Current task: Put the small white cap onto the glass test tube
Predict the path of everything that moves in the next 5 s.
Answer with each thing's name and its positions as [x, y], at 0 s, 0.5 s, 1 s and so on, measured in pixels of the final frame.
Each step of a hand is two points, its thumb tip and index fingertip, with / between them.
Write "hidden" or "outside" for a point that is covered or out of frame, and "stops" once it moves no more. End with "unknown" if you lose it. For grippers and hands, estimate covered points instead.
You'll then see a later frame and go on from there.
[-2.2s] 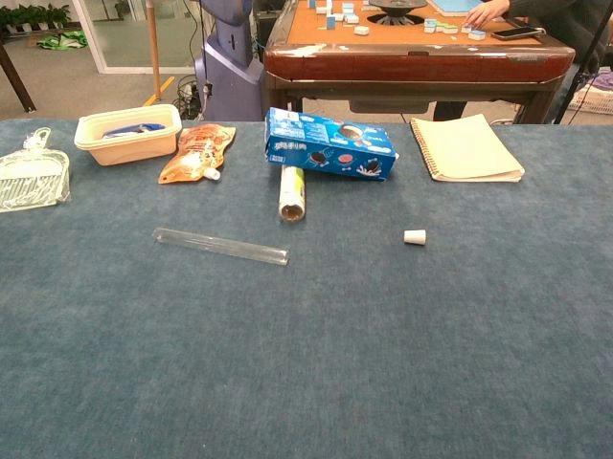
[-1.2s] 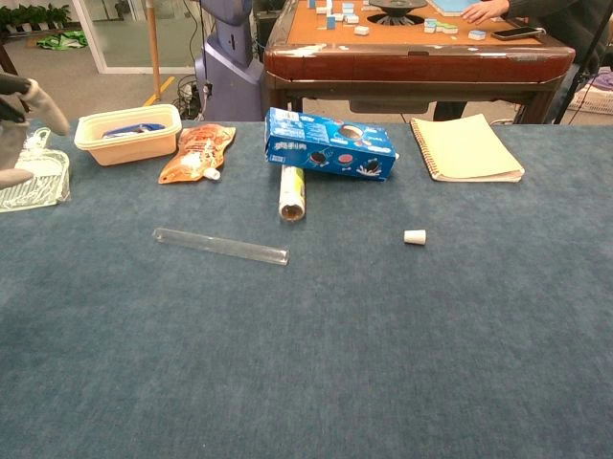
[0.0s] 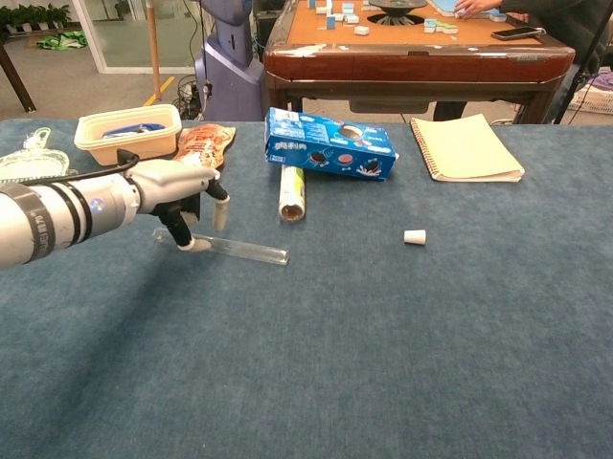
glass test tube: [221, 247] [221, 247] [221, 247] [220, 235] [203, 212] [190, 201] [187, 204] [189, 212] stops
small white cap: [415, 237] [415, 237] [415, 237] [415, 237] [415, 237] [415, 237] [415, 237] [415, 237] [414, 237] [404, 235] [393, 230]
left robot hand: [210, 245]/[219, 229] [225, 253]/[234, 238] [228, 256]/[231, 242] [228, 245]/[229, 230] [211, 223]/[212, 206] [196, 212]/[199, 195] [193, 216]/[196, 198] [195, 224]/[198, 205] [194, 227]/[198, 208] stops
right robot hand: outside outside outside outside [569, 170]/[532, 130] [515, 193]/[489, 162] [449, 223]/[437, 202] [429, 234]/[422, 215] [424, 235]/[419, 216] [411, 234]/[406, 215] [397, 228]/[392, 208]

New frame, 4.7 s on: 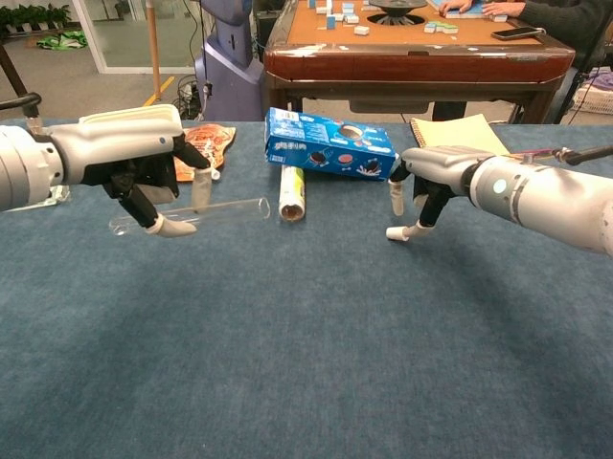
glass test tube: [190, 217] [186, 215] [192, 219] [191, 221] [189, 221] [187, 219] [190, 198] [207, 186] [237, 176] [255, 169] [257, 166]
small white cap: [397, 233] [390, 229] [389, 227] [389, 227] [389, 227] [391, 215] [395, 158] [383, 102] [362, 93] [342, 103] [334, 104]
left robot hand: [195, 229]/[199, 211] [192, 228]/[195, 209] [197, 231]/[201, 214] [195, 233]/[199, 216] [195, 234]/[198, 216] [192, 230]/[196, 213] [195, 209]/[196, 194] [213, 196]/[212, 182] [243, 185]/[241, 172] [260, 180]/[259, 166] [262, 176]/[261, 162]
right robot hand: [403, 232]/[398, 214] [394, 225]/[387, 205] [401, 224]/[395, 205] [393, 230]/[385, 214] [388, 232]/[384, 216] [390, 222]/[387, 206] [392, 164]/[394, 146] [381, 109]/[385, 88] [361, 101]/[364, 79] [342, 111]/[344, 91] [334, 112]/[335, 92]

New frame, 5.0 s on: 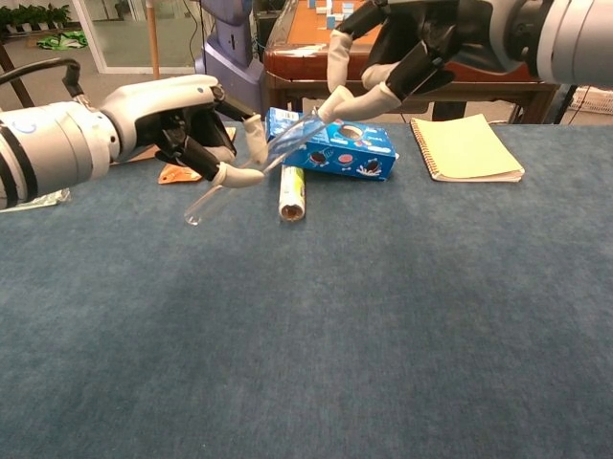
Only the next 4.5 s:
glass test tube: [257, 166] [259, 164] [254, 165] [246, 163] [227, 184] [216, 220] [232, 258] stops
small white cap: [335, 104] [323, 107] [316, 112] [314, 116] [300, 161] [291, 224] [304, 272] stops
left robot hand: [262, 176]/[261, 163] [262, 173]/[261, 160] [260, 175]/[259, 161] [257, 172]/[255, 158] [239, 194]/[239, 180] [227, 234]/[229, 217] [243, 270]/[244, 253] [241, 276]/[247, 258] [154, 227]/[170, 200] outside
right robot hand: [335, 112]/[336, 92] [323, 115]/[324, 94] [315, 120]/[316, 100] [312, 126]/[314, 105] [359, 98]/[341, 50] [424, 74]/[391, 7] [460, 82]/[426, 16] [463, 85]/[427, 19] [550, 83]/[551, 22] outside

